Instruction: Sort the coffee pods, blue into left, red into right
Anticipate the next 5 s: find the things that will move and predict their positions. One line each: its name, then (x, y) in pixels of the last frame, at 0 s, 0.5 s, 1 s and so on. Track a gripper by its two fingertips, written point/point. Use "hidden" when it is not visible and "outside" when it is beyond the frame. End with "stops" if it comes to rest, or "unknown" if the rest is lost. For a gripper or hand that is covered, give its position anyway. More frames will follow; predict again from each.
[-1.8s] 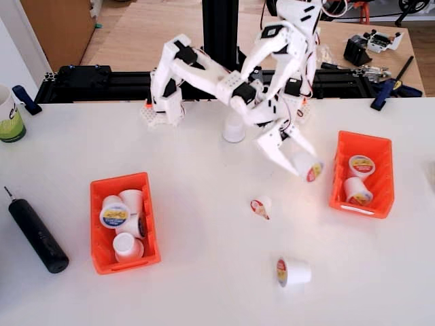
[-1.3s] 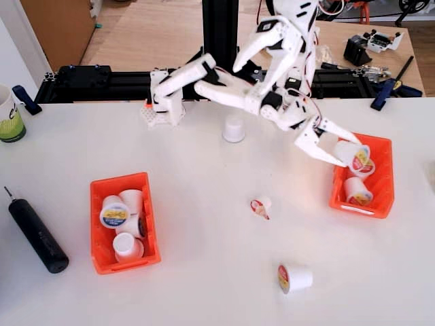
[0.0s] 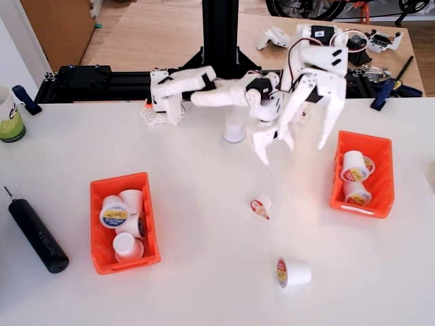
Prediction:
red-lidded coffee pod: (293, 272) (294, 277) (294, 275) (294, 274) (294, 274) (294, 275) (294, 276) (294, 276) (294, 279) (294, 285) (310, 264)
left gripper: (267, 164)/(292, 150) (204, 138)/(229, 124) (206, 159)/(231, 147) (207, 162)/(231, 149) (207, 163)/(231, 152) (211, 163)/(234, 151) (220, 163)/(242, 150) (224, 167)/(244, 153) (222, 169)/(242, 155) (219, 171)/(239, 157) (219, 172)/(239, 158)
right gripper: (280, 139)/(320, 149) (283, 236)/(323, 240) (277, 248)/(313, 262) (281, 235)/(309, 256) (276, 234)/(317, 250) (273, 248)/(325, 262) (276, 272)/(329, 287) (270, 274)/(321, 289) (268, 279)/(314, 286) (273, 285)/(311, 283) (289, 265)/(324, 259)

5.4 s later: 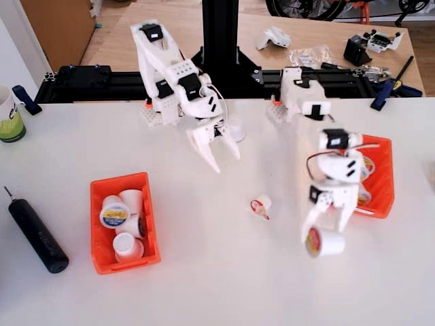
red-lidded coffee pod: (325, 242) (355, 174) (358, 134) (374, 139) (379, 144) (378, 150) stops
left gripper: (220, 173)/(239, 159) (218, 175)/(239, 161) (214, 180)/(235, 167) (215, 182)/(235, 169) (214, 183)/(234, 169) (212, 183)/(233, 169) (192, 163)/(216, 152) (185, 162)/(197, 154) (181, 167)/(185, 164) (161, 164)/(166, 162) (156, 162)/(161, 160)
right gripper: (303, 242)/(338, 236) (333, 175)/(369, 168) (338, 134)/(373, 127) (355, 141)/(388, 135) (357, 142)/(391, 135) (349, 137)/(388, 131) (296, 135)/(319, 136) (290, 157)/(296, 159) (291, 170)/(294, 170) (294, 171)/(297, 172) (298, 164)/(300, 166)

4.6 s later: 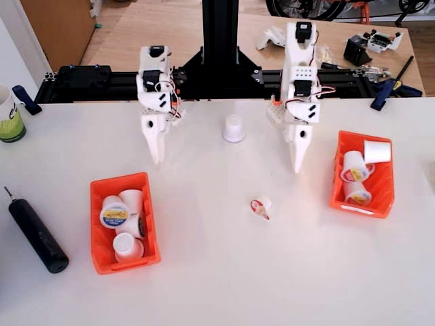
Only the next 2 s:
right gripper: (295, 171)/(298, 173) (298, 163)/(301, 164) (302, 154)/(305, 156) (303, 153)/(306, 155) (303, 151)/(308, 153)

